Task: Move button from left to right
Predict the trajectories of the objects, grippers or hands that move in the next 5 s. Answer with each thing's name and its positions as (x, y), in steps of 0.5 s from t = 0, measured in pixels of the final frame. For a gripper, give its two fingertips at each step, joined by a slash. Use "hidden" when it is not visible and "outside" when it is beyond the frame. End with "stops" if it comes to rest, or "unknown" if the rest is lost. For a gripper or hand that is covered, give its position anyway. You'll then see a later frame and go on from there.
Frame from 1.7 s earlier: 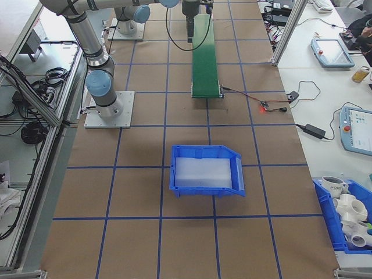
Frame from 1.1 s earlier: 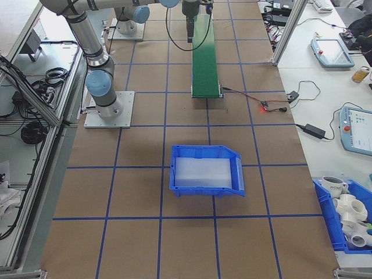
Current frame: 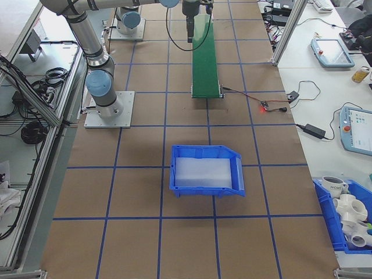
green push button: hidden hidden (203, 15) (203, 16) (203, 18) (203, 20) (203, 25) (203, 28) hidden hidden hidden
left gripper: (190, 42)/(190, 38) (190, 42)/(190, 38) (190, 42)/(190, 38) (190, 42)/(190, 38) (190, 42)/(190, 38) (190, 42)/(190, 38) (190, 42)/(190, 38) (192, 45)/(192, 41) (198, 53)/(198, 48) (202, 59)/(202, 55) (203, 65)/(203, 60)

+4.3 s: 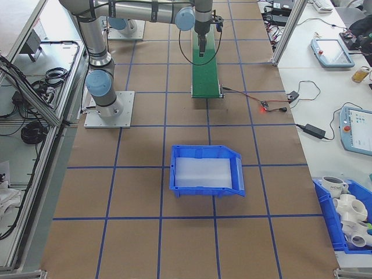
green push button: hidden hidden hidden hidden (205, 59) (205, 64) (206, 69) (208, 74) (213, 78) (212, 94) (207, 129)
left gripper: (201, 57)/(201, 52) (203, 62)/(203, 58) (204, 68)/(204, 63) (206, 70)/(206, 65) (206, 70)/(206, 65) (207, 72)/(207, 67) (207, 75)/(207, 70) (210, 77)/(209, 73) (216, 80)/(214, 76) (216, 96)/(212, 93) (212, 131)/(205, 127)

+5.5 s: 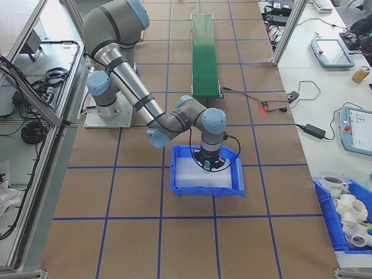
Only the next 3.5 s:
left gripper: (212, 168)/(203, 164) (214, 169)/(199, 164) (213, 163)/(193, 155) (204, 132)/(185, 121) (197, 90)/(186, 78) (191, 61)/(186, 49) (186, 47)/(184, 38) (186, 45)/(184, 37)

